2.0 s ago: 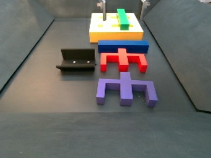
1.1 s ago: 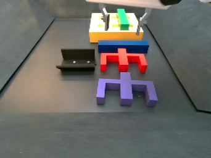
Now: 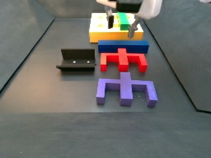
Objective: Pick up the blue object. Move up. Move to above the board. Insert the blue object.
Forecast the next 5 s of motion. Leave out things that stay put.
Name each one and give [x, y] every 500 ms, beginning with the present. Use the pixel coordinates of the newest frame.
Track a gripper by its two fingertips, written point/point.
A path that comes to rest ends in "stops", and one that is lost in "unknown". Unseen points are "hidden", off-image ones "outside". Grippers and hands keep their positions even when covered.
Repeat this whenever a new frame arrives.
gripper: [110, 27]/[129, 36] [112, 28]/[125, 38] [115, 31]/[120, 41] [117, 32]/[118, 43] [123, 34]/[124, 44] [129, 36]/[130, 47] [129, 41]/[131, 52] [133, 41]/[135, 52] [134, 41]/[135, 52] [132, 43]/[134, 54] [133, 44]/[133, 54]

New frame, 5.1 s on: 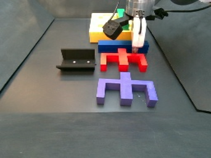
blue rectangular bar: [123, 47] [123, 47] [123, 47] [123, 47] [123, 47] [123, 47] [123, 47] [123, 47] [122, 46] [123, 40] [123, 35]
gripper: [133, 44]/[133, 55] [131, 44]/[132, 55] [133, 45]/[134, 56] [134, 45]/[136, 56] [133, 44]/[134, 55] [132, 44]/[134, 55] [133, 42]/[135, 53] [133, 45]/[134, 50] [133, 44]/[133, 49] [132, 44]/[133, 48] [134, 34]/[135, 38]

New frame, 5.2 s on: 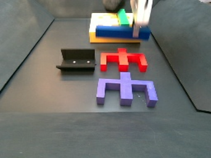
blue rectangular bar: [123, 33] hidden hidden hidden hidden hidden hidden hidden hidden [104, 4] [107, 12]
gripper: [134, 30]/[134, 34] outside outside outside outside outside outside outside outside outside [102, 6]/[109, 6]

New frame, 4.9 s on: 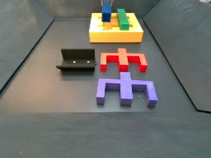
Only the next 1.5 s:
blue rectangular bar: [106, 10] [107, 17] [107, 19] [107, 19]
gripper: [102, 4]/[110, 4] [103, 13]/[110, 13] [103, 13]/[110, 13] [102, 15]/[109, 15]

